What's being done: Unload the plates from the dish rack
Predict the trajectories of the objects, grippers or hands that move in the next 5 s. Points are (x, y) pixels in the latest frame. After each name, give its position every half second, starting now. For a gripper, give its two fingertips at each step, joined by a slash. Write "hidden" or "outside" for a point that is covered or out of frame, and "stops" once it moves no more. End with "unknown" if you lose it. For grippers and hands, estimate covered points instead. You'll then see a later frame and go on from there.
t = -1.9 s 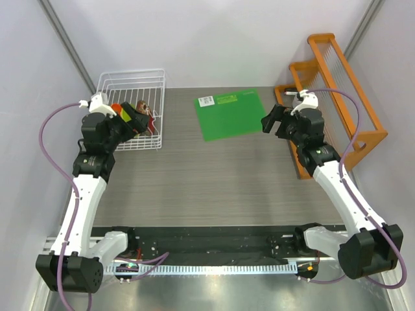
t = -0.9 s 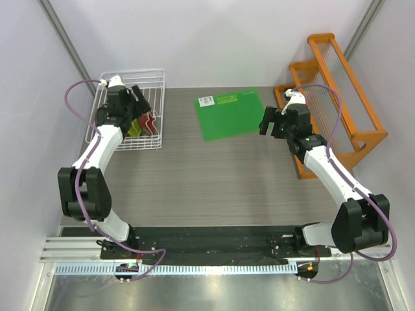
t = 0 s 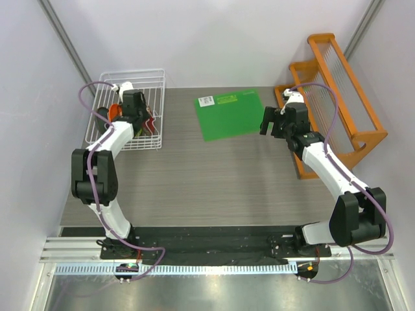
red floral plate: (146, 118) (146, 118) hidden (158, 99) (195, 123) (214, 126) (225, 135) (231, 140) (237, 152) (239, 160) (239, 162)
robot's left gripper: (137, 116)/(143, 113) (139, 118)/(140, 117) (142, 115)/(142, 115) (141, 102)/(141, 102) (187, 125)/(188, 125) (205, 127)/(205, 127) (216, 136)/(216, 136) (214, 141)/(219, 137) (174, 124)/(195, 120) (141, 122)/(164, 116) (125, 126)/(146, 118)
robot's right gripper: (262, 126)/(284, 128) (263, 126)/(284, 129) (262, 129)/(284, 131) (260, 129)/(281, 131) (241, 126)/(256, 130) (235, 132)/(246, 137) (234, 134)/(242, 138) (239, 138)/(239, 138) (251, 150)/(252, 151) (247, 159)/(248, 160) (248, 159)/(258, 163)

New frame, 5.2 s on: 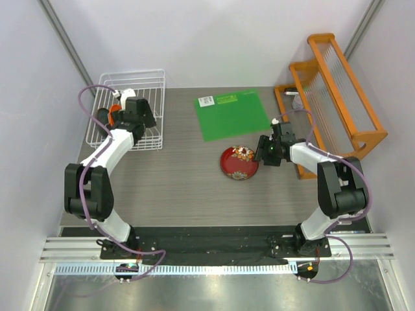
lime green plate: hidden hidden (132, 120) (132, 117) (148, 108) (200, 130) (219, 138) (232, 145) (243, 159) (242, 163) (239, 163)
robot's left gripper: (126, 128)/(147, 121) (121, 123)/(140, 116) (126, 121)/(129, 120) (123, 115)/(124, 115) (141, 110)/(142, 109) (196, 135)/(197, 134) (209, 138)/(209, 138) (190, 140)/(205, 134) (137, 128)/(159, 121) (118, 135)/(140, 125) (114, 136)/(134, 126)
robot's right gripper: (254, 160)/(265, 163) (261, 155)/(273, 158) (264, 159)/(269, 160) (263, 157)/(277, 160) (257, 143)/(270, 146) (230, 136)/(237, 139) (227, 139)/(227, 139) (251, 143)/(251, 144) (256, 161)/(256, 161) (250, 162)/(261, 165) (258, 156)/(272, 159)

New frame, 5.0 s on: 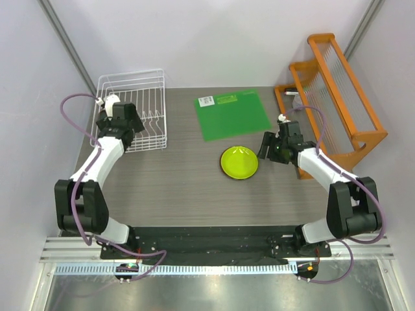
orange plate: hidden (121, 122) (121, 122) (122, 123) (114, 104) (180, 127) (209, 136) (216, 142) (230, 151) (242, 161) (239, 163)
robot's left gripper: (114, 136)/(134, 126) (107, 125)/(126, 115) (112, 124)/(120, 120) (116, 123)/(117, 122) (105, 108)/(106, 107) (171, 127)/(172, 127) (203, 136)/(204, 136) (208, 142)/(209, 142) (181, 140)/(199, 134) (123, 128)/(146, 120) (108, 132)/(130, 121)
robot's right gripper: (258, 156)/(272, 159) (258, 159)/(272, 162) (258, 160)/(271, 163) (258, 160)/(271, 163) (260, 156)/(274, 159) (238, 142)/(249, 144) (226, 138)/(234, 141) (230, 142)/(230, 142) (255, 148)/(255, 148) (257, 161)/(257, 161) (250, 159)/(262, 163)

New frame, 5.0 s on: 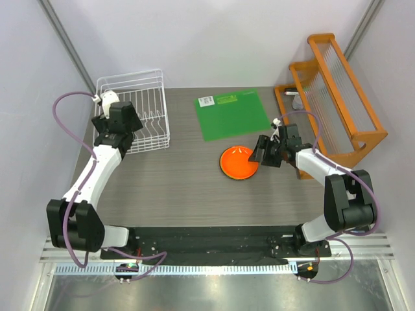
dark teal plate: hidden hidden (109, 128) (109, 128) (109, 128) (109, 128) (109, 128) (108, 126) (106, 126) (103, 119) (104, 107)
robot's left gripper: (109, 131)/(131, 121) (94, 132)/(114, 120) (95, 129)/(114, 118) (96, 128)/(112, 118) (98, 129)/(111, 121) (97, 129)/(108, 121) (98, 129)/(104, 124) (102, 126)/(105, 125) (101, 126)/(104, 125) (95, 119)/(98, 117) (95, 107)/(97, 105)
robot's right gripper: (249, 159)/(262, 163) (258, 152)/(273, 155) (258, 156)/(273, 159) (257, 157)/(271, 160) (257, 158)/(270, 161) (256, 159)/(269, 162) (255, 160)/(269, 163) (255, 161)/(268, 164) (255, 161)/(268, 164) (254, 161)/(268, 164) (258, 153)/(272, 156)

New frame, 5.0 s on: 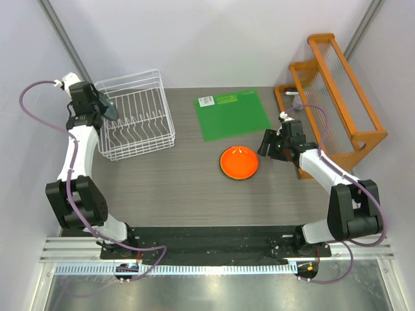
dark teal plate: (104, 106) (168, 123) (205, 135) (228, 149) (228, 150) (231, 153) (235, 156) (238, 158) (240, 162) stops
robot's left gripper: (96, 107)/(98, 105) (160, 122)/(162, 121) (198, 133)/(199, 132) (221, 148)/(222, 147) (220, 146)/(222, 146) (223, 148)/(228, 145) (218, 150)/(230, 146) (183, 130)/(202, 129) (156, 137)/(180, 134) (151, 141)/(174, 137) (142, 139)/(166, 135)
robot's right gripper: (258, 152)/(272, 155) (248, 146)/(260, 148) (237, 139)/(246, 142) (234, 142)/(238, 144) (239, 144)/(240, 144) (245, 148)/(246, 148) (250, 150)/(251, 150) (254, 156)/(254, 156) (252, 156)/(255, 157) (252, 148)/(264, 151) (273, 146)/(291, 151)

